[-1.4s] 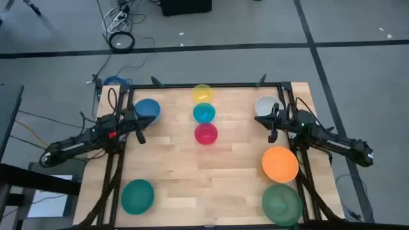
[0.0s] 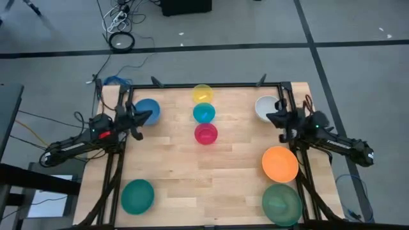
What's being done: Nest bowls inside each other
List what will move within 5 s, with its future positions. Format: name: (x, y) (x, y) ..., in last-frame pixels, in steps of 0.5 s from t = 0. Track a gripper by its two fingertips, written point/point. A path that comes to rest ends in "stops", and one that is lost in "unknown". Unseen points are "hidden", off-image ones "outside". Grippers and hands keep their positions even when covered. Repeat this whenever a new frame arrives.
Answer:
orange bowl: (280, 164) (280, 164) (280, 164) (280, 164) (280, 164) (280, 164) (280, 164) (280, 164) (275, 166) (250, 162) (225, 158)
robot's left gripper: (152, 111)/(152, 112) (148, 115)/(148, 116) (159, 130)/(159, 130) (158, 136)/(158, 137) (163, 137)/(163, 137) (166, 136)/(166, 136) (167, 136)/(167, 137) (166, 138)/(166, 138) (166, 140)/(166, 140) (165, 141)/(165, 142) (165, 143)/(164, 143)
robot's right gripper: (266, 114)/(266, 114) (267, 113)/(267, 113) (255, 113)/(255, 113) (256, 147)/(256, 147) (251, 147)/(251, 147) (263, 153)/(263, 153) (276, 157)/(278, 153) (274, 158)/(274, 157) (263, 169)/(263, 169) (234, 171)/(234, 171) (208, 166)/(208, 166)

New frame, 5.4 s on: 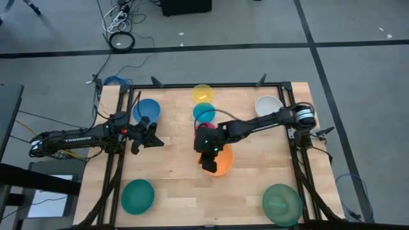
orange bowl: (215, 158) (215, 158) (215, 158) (215, 158) (215, 158) (215, 158) (215, 158) (215, 158) (204, 161) (169, 169) (165, 170)
translucent green bowl: (282, 204) (282, 204) (282, 204) (279, 200) (266, 176) (255, 158) (254, 158) (249, 157) (233, 153) (208, 149) (209, 141)
robot's left gripper: (164, 145)/(163, 145) (163, 147)/(162, 147) (159, 152)/(159, 153) (158, 153)/(158, 154) (158, 153)/(158, 154) (157, 155)/(156, 155) (156, 156)/(155, 156) (156, 156)/(155, 156) (156, 155)/(156, 156) (156, 155)/(155, 156) (155, 163)/(155, 164)
robot's right gripper: (200, 163)/(200, 162) (250, 176)/(250, 176) (276, 206)/(276, 206) (262, 209)/(262, 209) (244, 176)/(244, 176) (240, 160)/(241, 159) (242, 175)/(248, 171) (243, 171)/(243, 171) (222, 166)/(222, 166) (198, 164)/(198, 164) (199, 159)/(199, 159)

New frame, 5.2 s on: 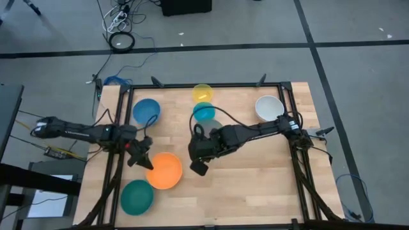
orange bowl: (164, 171) (167, 173) (179, 179) (192, 185) (192, 185) (204, 176) (212, 169) (215, 165) stops
translucent green bowl: (209, 137) (210, 130) (208, 144) (204, 162) (199, 174) (205, 174) (212, 168) (215, 165) stops
robot's left gripper: (152, 170)/(152, 171) (155, 184)/(155, 184) (176, 183)/(176, 184) (192, 164)/(191, 165) (185, 142)/(185, 142) (177, 135)/(176, 136) (176, 136)/(176, 136) (171, 145)/(170, 146) (155, 153)/(155, 153) (146, 183)/(146, 184) (143, 184)/(143, 188)
robot's right gripper: (200, 154)/(200, 154) (202, 147)/(202, 147) (201, 153)/(201, 153) (199, 183)/(199, 183) (194, 196)/(194, 196) (198, 193)/(198, 193) (211, 176)/(212, 176) (203, 184)/(206, 177) (204, 185)/(207, 178) (197, 176)/(200, 168) (191, 165)/(193, 158)

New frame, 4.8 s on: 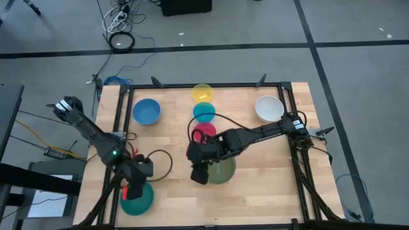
dark green bowl: (137, 197) (137, 196) (138, 194) (141, 191) (154, 184) (190, 167) (208, 167) (217, 164) stops
robot's left gripper: (144, 183)/(144, 186) (144, 182)/(144, 186) (145, 173)/(145, 178) (144, 174)/(144, 178) (156, 165)/(156, 166) (192, 150)/(192, 150) (209, 152)/(209, 153) (196, 128)/(197, 135) (159, 111)/(161, 118) (148, 117)/(150, 124) (145, 120)/(147, 126)
robot's right gripper: (192, 167)/(194, 160) (191, 165)/(193, 157) (190, 164)/(193, 156) (190, 165)/(193, 157) (207, 139)/(209, 135) (228, 133)/(230, 128) stops

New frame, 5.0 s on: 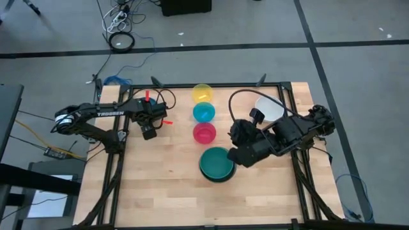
blue bowl: (146, 112) (149, 109) (154, 108) (167, 113) (196, 138) (212, 160) stops
robot's left gripper: (145, 120)/(147, 126) (149, 118)/(151, 124) (150, 120)/(151, 121) (172, 126)/(172, 126) (194, 161)/(194, 161) (204, 175)/(204, 175) (205, 155)/(202, 164) (176, 125)/(177, 138) (164, 116)/(167, 128) (162, 115)/(165, 127) (161, 114)/(164, 126)
robot's right gripper: (229, 133)/(232, 128) (229, 130)/(231, 126) (229, 130)/(231, 125) (232, 119)/(235, 114) (251, 92)/(254, 88) (252, 92)/(255, 88) (246, 110)/(250, 104) (263, 123)/(268, 118) (262, 124)/(268, 120) (261, 122)/(267, 119) (259, 124)/(259, 124)

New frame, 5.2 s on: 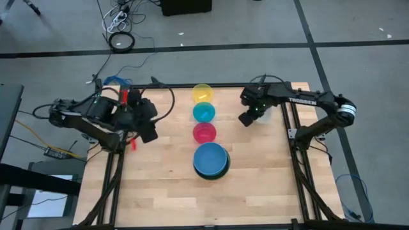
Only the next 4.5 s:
white bowl: (260, 110) (224, 128) (210, 154) (215, 161) (218, 167) stops
small pink bowl: (204, 133) (204, 133) (204, 133) (204, 133) (204, 133) (204, 133) (204, 133) (204, 133) (200, 123) (205, 147)
small turquoise bowl: (204, 112) (204, 112) (204, 112) (204, 112) (204, 112) (204, 112) (204, 112) (204, 112) (215, 107) (221, 109)
robot's left gripper: (155, 107)/(159, 119) (159, 106)/(164, 115) (161, 103)/(165, 112) (169, 111)/(173, 120) (175, 114)/(178, 123) (187, 127)/(188, 136) (198, 131)/(197, 141) (197, 138)/(194, 146) (195, 131)/(195, 132) (198, 157)/(198, 157)
robot's right gripper: (250, 118)/(250, 118) (223, 141)/(223, 141) (211, 169)/(211, 169) (215, 182)/(216, 177) (209, 180)/(212, 169) (207, 172)/(209, 164) (219, 137)/(223, 128) (225, 126)/(229, 117) (227, 122)/(231, 113) (238, 106)/(244, 98)

